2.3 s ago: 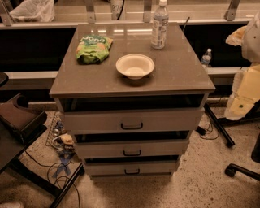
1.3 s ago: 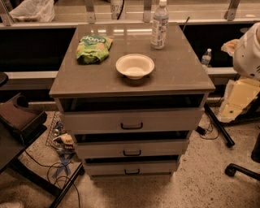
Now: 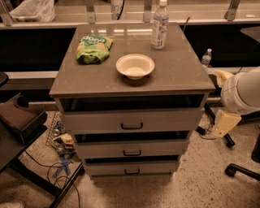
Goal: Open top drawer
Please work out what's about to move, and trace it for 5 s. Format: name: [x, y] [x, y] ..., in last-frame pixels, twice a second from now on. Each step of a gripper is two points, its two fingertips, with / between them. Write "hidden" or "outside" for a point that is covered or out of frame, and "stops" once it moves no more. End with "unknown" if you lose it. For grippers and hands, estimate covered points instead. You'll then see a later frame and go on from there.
robot gripper with yellow fingers: [215, 73]/[212, 136] [210, 84]/[210, 142] [203, 92]/[205, 145] [195, 98]/[198, 147] [188, 102]/[189, 147] [180, 104]/[180, 146] [177, 106]/[175, 139] [175, 109]/[173, 129] [174, 110]/[173, 125] [174, 112]/[173, 125] [174, 113]/[173, 124]

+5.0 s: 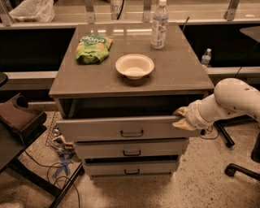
gray top drawer: [132, 115] [132, 116] [132, 116] [132, 117] [133, 120] [133, 123] [132, 125] [133, 131] [133, 133] [133, 134] [133, 137]
robot gripper with yellow fingers: [174, 113]/[173, 124] [174, 114]/[173, 124] [174, 114]/[173, 125] [174, 116]/[174, 126] [176, 121]/[175, 131] [176, 126]/[176, 136] [178, 130]/[178, 139] [180, 141]/[181, 151] [181, 145]/[182, 155] [182, 147]/[183, 157] [186, 153]/[187, 163]

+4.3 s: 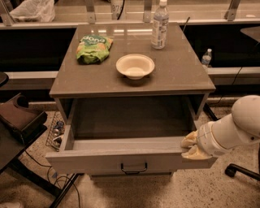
gray top drawer: [133, 133] [133, 136] [133, 139] [134, 142] [134, 143] [134, 143] [134, 143] [134, 143] [134, 144] [134, 146] [134, 147]
robot gripper with yellow fingers: [181, 145]/[182, 155] [185, 151]/[186, 161] [188, 157]/[190, 166] [194, 168]/[196, 176] [197, 177]/[199, 182] [196, 176]/[198, 181] [192, 168]/[194, 172] [188, 159]/[190, 163] [186, 158]/[189, 162] [186, 160]/[188, 165] [185, 163]/[187, 168]

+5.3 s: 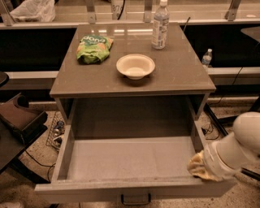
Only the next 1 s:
gray top drawer: [135, 150] [135, 154] [135, 157]
robot gripper with yellow fingers: [188, 167]/[190, 171] [193, 178]/[195, 183] [197, 186]/[200, 192]

